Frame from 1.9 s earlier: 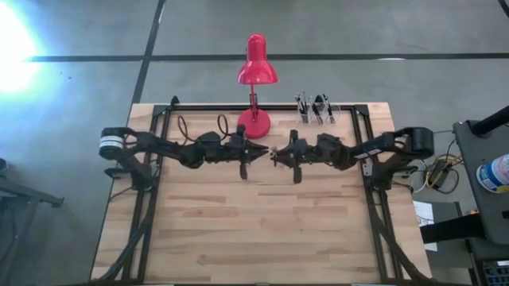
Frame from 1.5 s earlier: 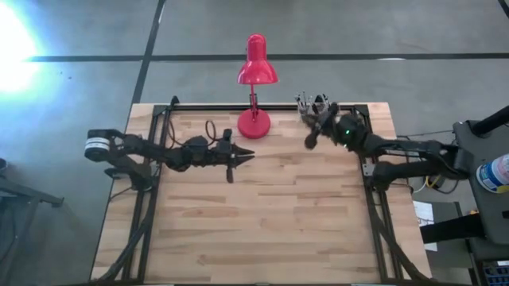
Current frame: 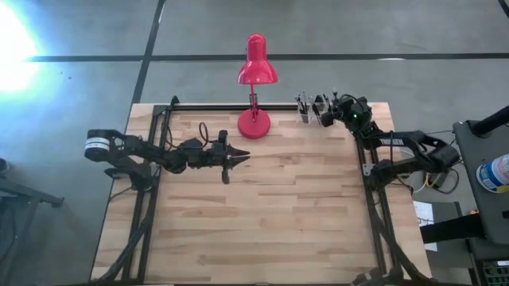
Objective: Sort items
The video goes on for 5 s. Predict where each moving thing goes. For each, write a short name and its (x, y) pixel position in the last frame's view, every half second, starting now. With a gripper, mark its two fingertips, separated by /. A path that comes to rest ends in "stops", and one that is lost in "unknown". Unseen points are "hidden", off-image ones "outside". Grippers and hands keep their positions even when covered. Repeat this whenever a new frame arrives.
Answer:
robot's left gripper: (249, 153)/(250, 156) (249, 153)/(250, 156) (249, 153)/(250, 156) (249, 150)/(249, 153) (247, 147)/(247, 147) (243, 144)/(243, 144) (236, 143)/(236, 143) (221, 143)/(221, 143) (216, 146)/(216, 146) (211, 150)/(211, 150) (206, 150)/(206, 150)
robot's right gripper: (333, 100)/(334, 100) (331, 103)/(333, 102) (331, 103)/(331, 103) (323, 111)/(323, 111) (318, 130)/(319, 130) (318, 132)/(318, 132) (319, 135)/(319, 135) (320, 134)/(320, 134) (321, 135)/(321, 135) (321, 138)/(321, 138) (325, 146)/(325, 146)

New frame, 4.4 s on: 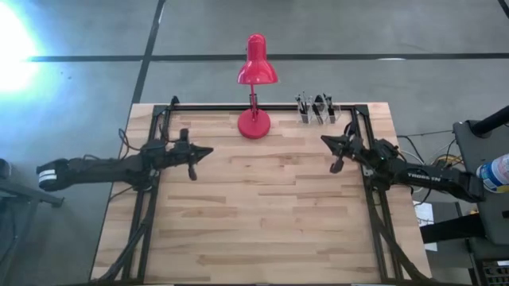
robot's left gripper: (213, 149)/(213, 149) (207, 150)/(207, 150) (203, 150)/(203, 150) (202, 150)/(202, 150) (199, 150)/(199, 150) stops
robot's right gripper: (321, 137)/(321, 137) (323, 147)/(323, 147) (329, 144)/(329, 144) (328, 144)/(328, 144) (328, 145)/(328, 144) (327, 145)/(327, 145) (325, 140)/(325, 140) (324, 147)/(324, 147) stops

